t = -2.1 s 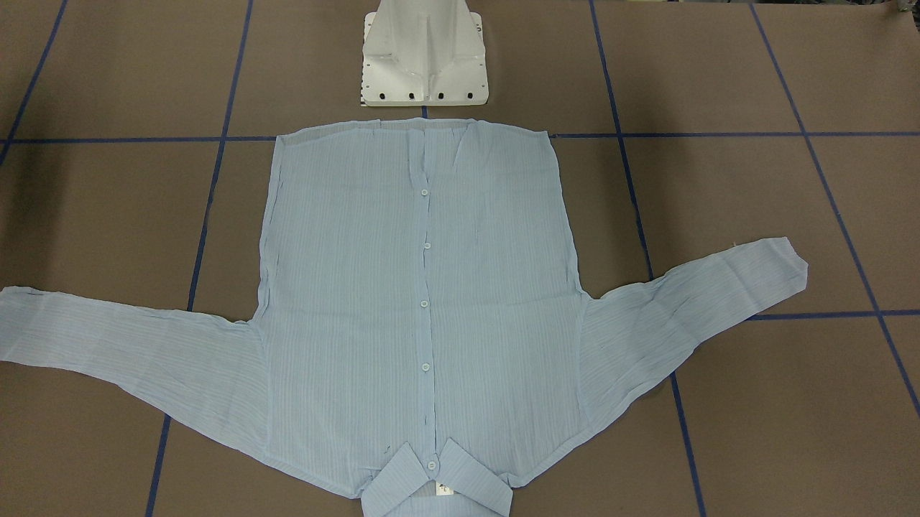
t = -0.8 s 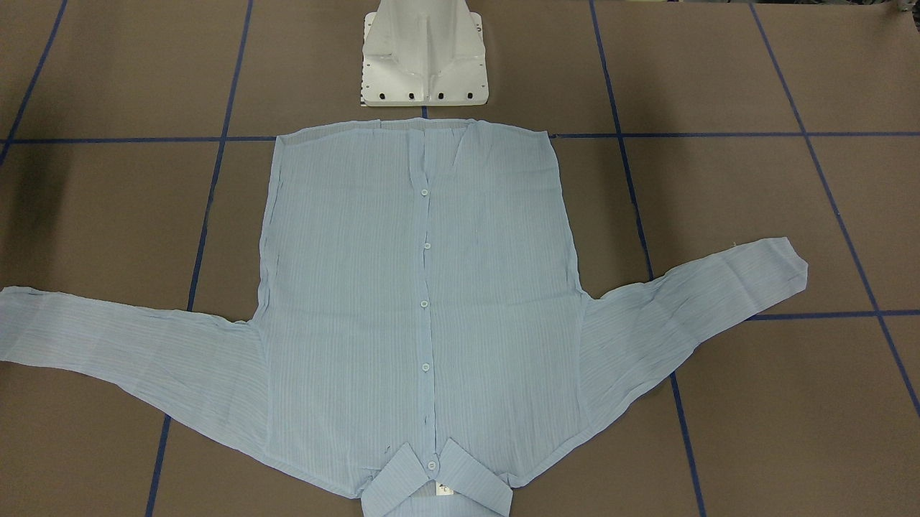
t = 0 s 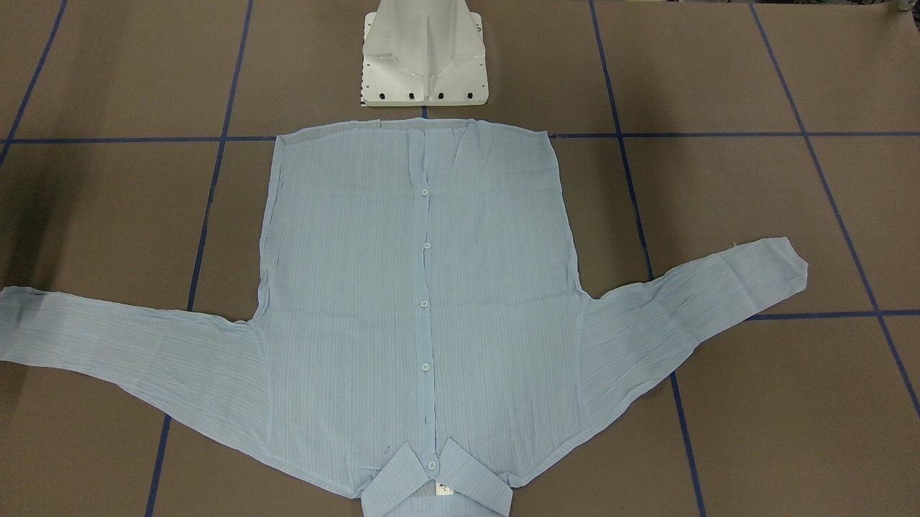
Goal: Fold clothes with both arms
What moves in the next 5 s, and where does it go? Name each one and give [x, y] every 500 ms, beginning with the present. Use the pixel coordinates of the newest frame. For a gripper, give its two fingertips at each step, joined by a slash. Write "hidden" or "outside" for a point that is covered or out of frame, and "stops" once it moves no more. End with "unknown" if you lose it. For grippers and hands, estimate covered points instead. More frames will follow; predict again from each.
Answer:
light blue button-up shirt: [417, 323] [417, 323] [417, 323] [418, 323] [423, 323] [430, 323] [438, 322] [445, 322] stops
robot's left gripper: outside outside outside outside outside outside outside outside outside outside outside/[916, 157]
robot's right gripper: outside outside outside outside [41, 332]/[40, 332] [194, 327]/[194, 327] [353, 374]/[353, 374] [441, 374]/[440, 374] [473, 358]/[472, 358] [495, 343]/[494, 343] [534, 340]/[503, 321]

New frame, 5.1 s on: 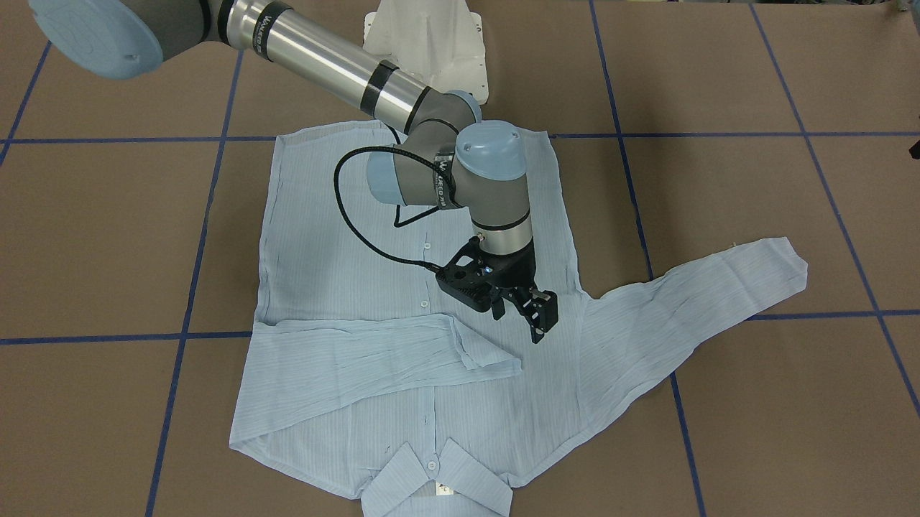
robot's left gripper: outside/[912, 157] outside/[875, 181] [890, 245]/[844, 236] [855, 275]/[811, 265] [856, 280]/[810, 270] [836, 275]/[794, 262] [808, 270]/[771, 257] [805, 268]/[771, 257] [788, 264]/[779, 261] [771, 267]/[770, 266] [703, 285]/[702, 285]
robot's right gripper: [536, 340]/[501, 320] [527, 346]/[485, 321] [458, 358]/[416, 334] [425, 364]/[382, 341] [421, 365]/[378, 342] [418, 364]/[375, 342] [417, 363]/[374, 341] [416, 362]/[374, 340] [417, 359]/[375, 338] [421, 355]/[378, 335] [387, 355]/[344, 338]

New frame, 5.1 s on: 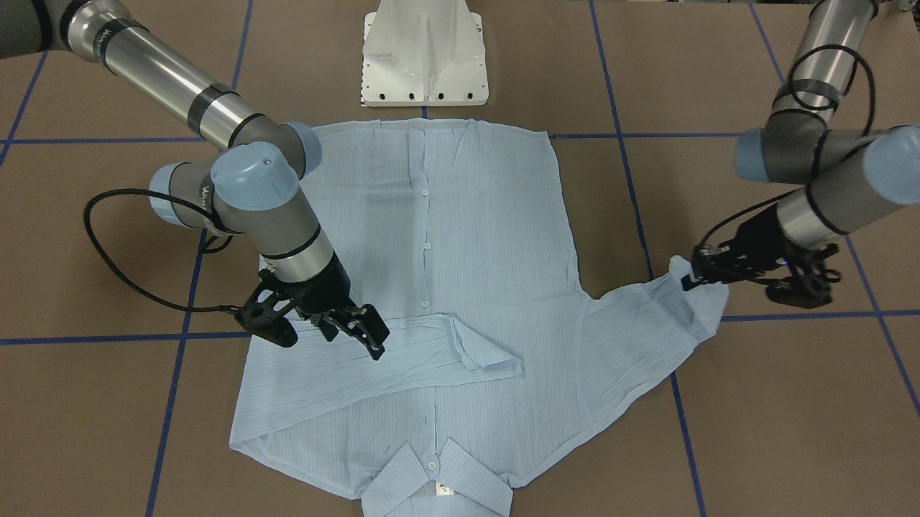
light blue button-up shirt: [438, 323] [431, 322] [424, 321] stops
robot's left gripper: [685, 286]/[684, 286] [547, 308]/[546, 308] [461, 323]/[460, 323] [405, 310]/[404, 310] [375, 302]/[374, 302] [349, 290]/[335, 288] [360, 281]/[316, 270] [417, 259]/[378, 245] [488, 240]/[455, 228] [513, 249]/[480, 236] [526, 251]/[493, 238]
robot's right gripper: [378, 356]/[335, 339] [307, 362]/[267, 349] [285, 364]/[245, 350] [274, 366]/[234, 353] [227, 373]/[186, 360] [212, 374]/[171, 361] [215, 374]/[174, 362] [238, 336]/[202, 322] [240, 264]/[206, 251] [256, 192]/[219, 177] [284, 151]/[252, 137]

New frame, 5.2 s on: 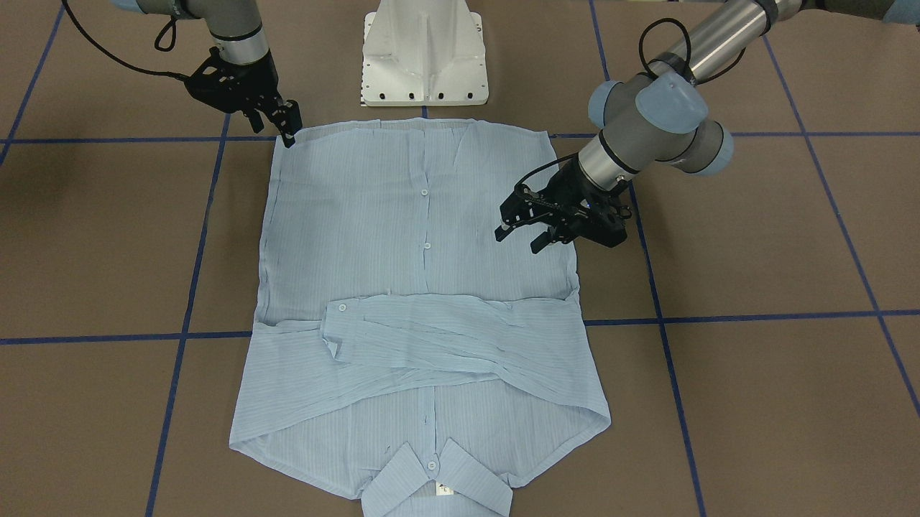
robot's left gripper: [530, 251]/[497, 239] [534, 251]/[500, 239] [535, 251]/[501, 240] [535, 251]/[501, 239] [535, 250]/[501, 238] [561, 232]/[527, 222] [615, 187]/[582, 186] [584, 164]/[553, 169] [553, 147]/[525, 155] [553, 140]/[529, 148] [553, 140]/[533, 147]
robot's right gripper: [290, 147]/[261, 134] [291, 149]/[266, 135] [297, 151]/[273, 139] [292, 152]/[273, 142] [286, 151]/[276, 145] [282, 145]/[282, 145] stops

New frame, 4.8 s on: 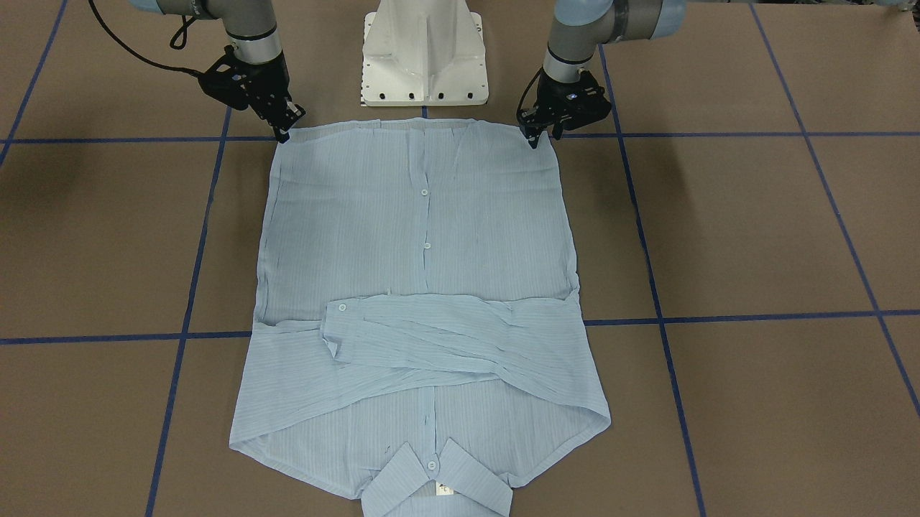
light blue button-up shirt: [420, 319] [420, 319] [420, 319] [417, 312] [418, 329] [420, 348] [420, 360] [420, 369] stops
robot's left gripper: [553, 140]/[532, 148] [548, 141]/[537, 145] [542, 136]/[542, 136] [528, 108]/[528, 108] [551, 152]/[551, 152] [577, 191]/[577, 191] [569, 302]/[569, 302] [595, 367]/[595, 367] [611, 396]/[611, 396] stops
robot's right gripper: [284, 143]/[284, 143] [284, 143]/[284, 142] [283, 143]/[283, 143] [263, 130]/[263, 130] [256, 158]/[255, 158] [249, 211]/[249, 211] [231, 318]/[230, 318] [240, 396]/[240, 396] [243, 418]/[242, 418] [235, 424]/[234, 424] [244, 429]/[233, 421]

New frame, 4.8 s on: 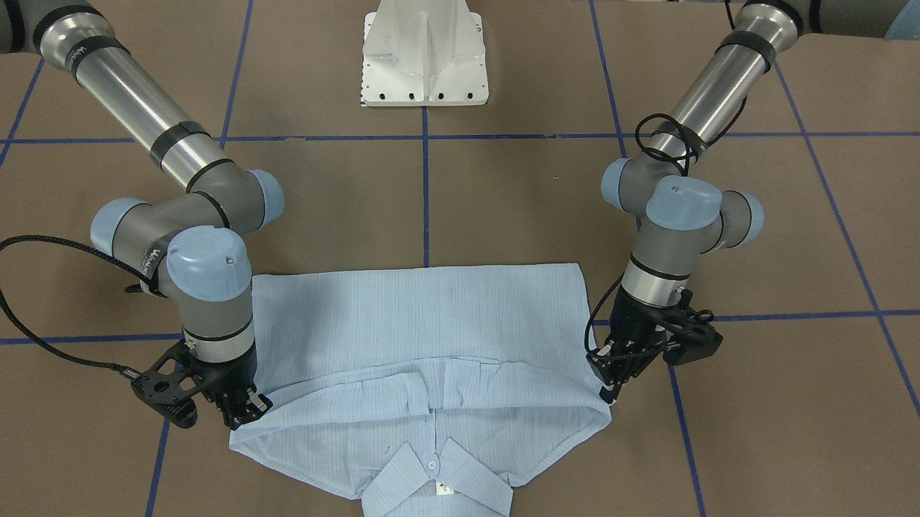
light blue button-up shirt: [420, 375] [420, 375] [420, 375] [420, 375] [420, 375] [417, 371] [414, 368] [381, 302] [346, 232] [344, 223] [342, 215]
robot's left gripper: [606, 400]/[606, 400] [620, 396]/[600, 399] [622, 393]/[596, 395] [622, 390]/[596, 393] [621, 389]/[595, 391] [621, 386]/[595, 388] [623, 382]/[598, 383] [611, 374]/[585, 375] [592, 345]/[568, 346] [561, 265]/[539, 264] [519, 193]/[495, 195]
robot's right gripper: [236, 425]/[234, 424] [256, 414]/[224, 395] [249, 321]/[213, 298] [274, 288]/[245, 265] [273, 288]/[252, 270] [266, 285]/[258, 279] [258, 266]/[258, 265] [270, 153]/[270, 152] [283, 66]/[283, 66] [294, 49]/[287, 44] [314, 97]/[285, 74]

